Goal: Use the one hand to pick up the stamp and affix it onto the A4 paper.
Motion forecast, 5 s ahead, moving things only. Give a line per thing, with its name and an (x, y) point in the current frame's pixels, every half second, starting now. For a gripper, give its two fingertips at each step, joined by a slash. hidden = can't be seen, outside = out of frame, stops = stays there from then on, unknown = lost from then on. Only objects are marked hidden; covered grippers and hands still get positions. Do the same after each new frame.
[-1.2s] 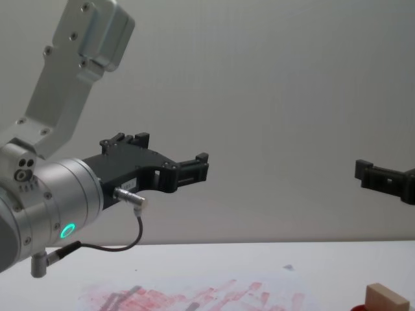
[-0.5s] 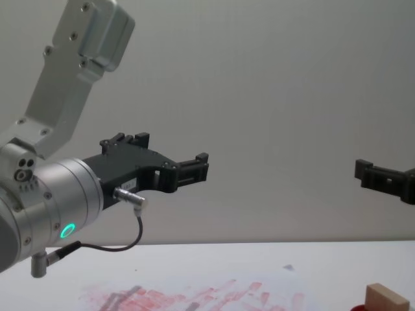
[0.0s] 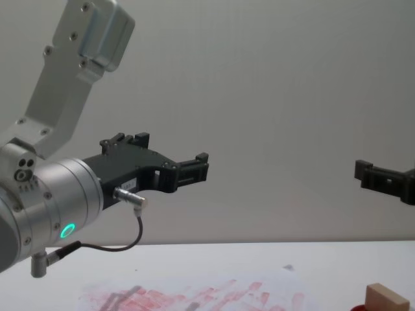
wooden block stamp: (387, 304) (387, 304) (387, 304) (387, 304) (387, 304) (387, 304) (387, 303) (383, 291) (349, 251) (307, 245) (277, 261)
right gripper: (360, 169)/(414, 162) (383, 195)/(414, 186) (392, 233)/(414, 222) (392, 279)/(414, 265) (377, 305)/(414, 288) (362, 308)/(407, 292) (364, 304)/(396, 294) (366, 289)/(386, 284) (333, 248)/(354, 243) (292, 242)/(312, 237) (264, 259)/(284, 254)

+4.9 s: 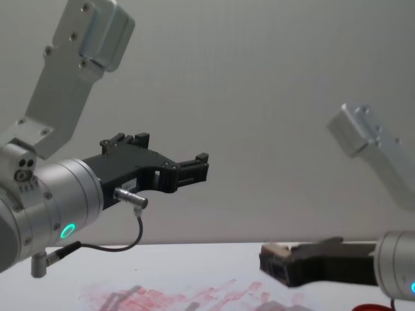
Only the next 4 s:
wooden block stamp: (277, 262) (280, 257) (283, 252) (285, 247) (340, 227) (381, 256) (394, 286) (393, 299) (390, 306)
right gripper: (264, 260)/(283, 255) (267, 255)/(286, 249) (270, 249)/(289, 244) (272, 244)/(292, 238) (326, 224)/(348, 220) (365, 253)/(389, 249) (377, 285)/(401, 279) (375, 297)/(400, 290) (364, 299)/(395, 288)

